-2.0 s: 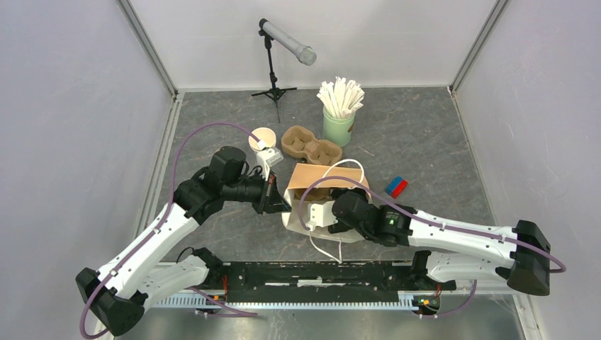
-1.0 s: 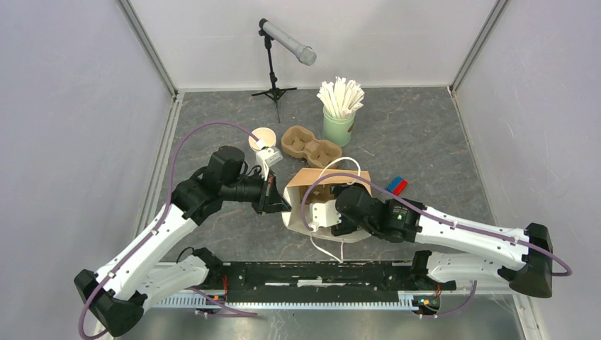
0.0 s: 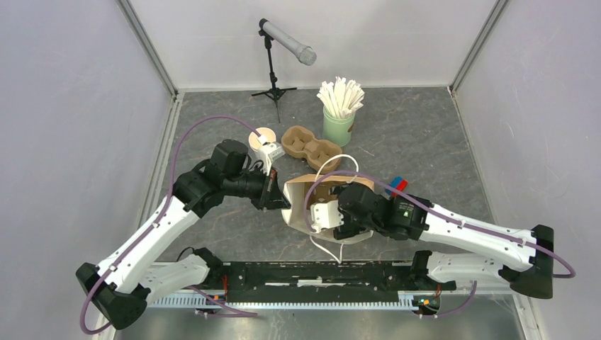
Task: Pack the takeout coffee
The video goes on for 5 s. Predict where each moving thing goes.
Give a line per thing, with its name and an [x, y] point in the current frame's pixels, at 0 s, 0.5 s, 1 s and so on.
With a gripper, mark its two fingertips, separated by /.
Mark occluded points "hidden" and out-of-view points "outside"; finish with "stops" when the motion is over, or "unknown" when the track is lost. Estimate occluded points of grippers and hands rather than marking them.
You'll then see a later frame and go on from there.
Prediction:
brown paper bag: [329, 208] [329, 208] [330, 209] [328, 205] [325, 202] [324, 199] [323, 199] stops
cardboard cup carrier: [330, 197] [331, 197] [332, 197] [330, 197] [326, 197] [323, 197] [322, 196] [321, 197] [320, 198] stops
robot's right gripper: [350, 216]/[348, 188] [351, 218]/[348, 191] [350, 219]/[347, 190] [346, 219]/[344, 190] [342, 216]/[341, 193] [338, 203]/[338, 196] [335, 201]/[335, 197] [339, 200]/[339, 196] [337, 196]/[337, 191] [336, 188]/[338, 183] [330, 172]/[332, 165]

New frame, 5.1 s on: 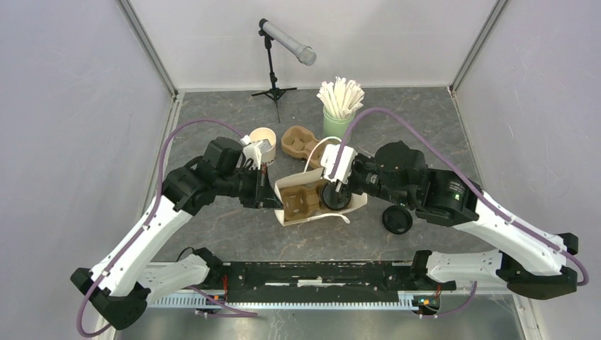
coffee cup with black lid: [335, 196] [329, 194] [324, 192] stops
robot's left gripper: [282, 207]/[282, 207] [278, 203]/[278, 203] [274, 196]/[276, 196] [264, 185]/[281, 184] [257, 167]/[281, 169] [244, 166]/[270, 168] [244, 169]/[270, 171] [243, 169]/[269, 172] stops
robot's right gripper: [327, 168]/[330, 160] [331, 157]/[337, 148] [334, 156]/[344, 143] [327, 143]/[348, 130] [338, 96]/[354, 90] [332, 96]/[344, 90] [322, 96]/[331, 90] [323, 96]/[325, 95] [328, 93]/[328, 93] [332, 88]/[338, 84] [333, 106]/[340, 102]

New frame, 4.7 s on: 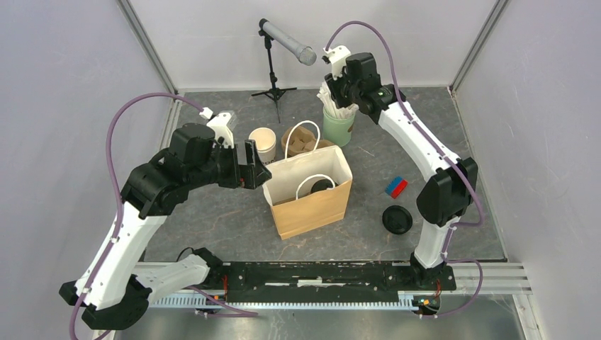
white wrapped straw: [343, 109] hidden hidden hidden [344, 110] [358, 108] [361, 116] [323, 155] [314, 168] [309, 175] [311, 187]
robot's left gripper: [244, 172]/[270, 175] [247, 173]/[273, 176] [246, 176]/[271, 179] [245, 177]/[271, 180] [246, 178]/[271, 181] [245, 175]/[271, 178] [244, 168]/[270, 171] [236, 166]/[263, 169] stops
robot's right gripper: [332, 97]/[339, 93] [334, 109]/[341, 105] [335, 111]/[342, 107] [340, 110]/[340, 110] [345, 104]/[345, 104] [372, 92]/[372, 92] [389, 117]/[389, 117] [353, 146]/[353, 146] [341, 154]/[341, 154] [328, 152]/[328, 152] [338, 123]/[344, 118]

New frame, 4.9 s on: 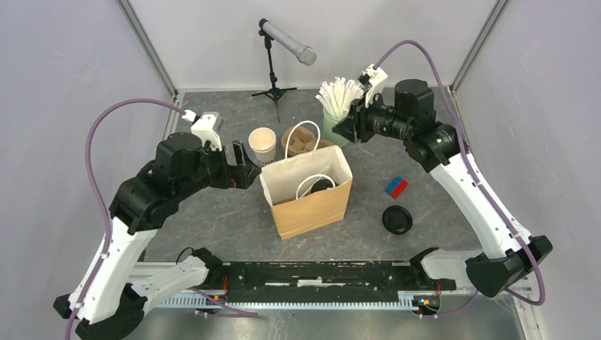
robot's right gripper: [334, 128]/[339, 123] [345, 115]/[355, 111] [348, 107]/[352, 105] [350, 109]/[354, 108] [350, 109]/[353, 107] [347, 113]/[350, 111] [344, 106]/[349, 103] [342, 109]/[347, 107] [342, 110]/[345, 109] [348, 108]/[348, 108] [352, 95]/[352, 95]

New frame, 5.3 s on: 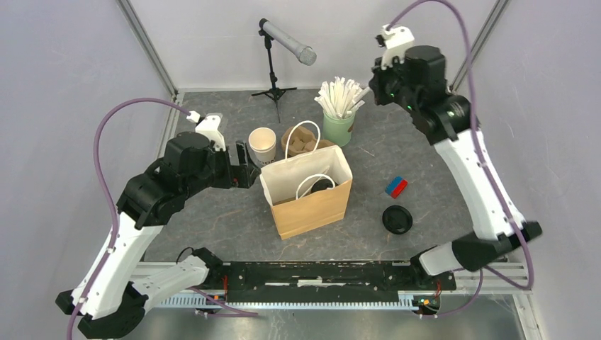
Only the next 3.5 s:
white wrapped straw: [356, 100] [363, 80] [312, 158] [307, 167] [306, 174] [315, 179] stops
robot's left gripper: [230, 168]/[258, 170] [232, 168]/[259, 170] [226, 161]/[254, 162] [225, 162]/[253, 162] [225, 169]/[252, 169] [218, 149]/[246, 152] [222, 152]/[248, 160] [222, 155]/[248, 161]
robot's right gripper: [372, 82]/[372, 82] [396, 88]/[396, 88] [352, 153]/[352, 153] [342, 162]/[342, 162] [331, 153]/[333, 151] [342, 134]/[362, 122] [387, 138]/[418, 131] [389, 140]/[420, 137]

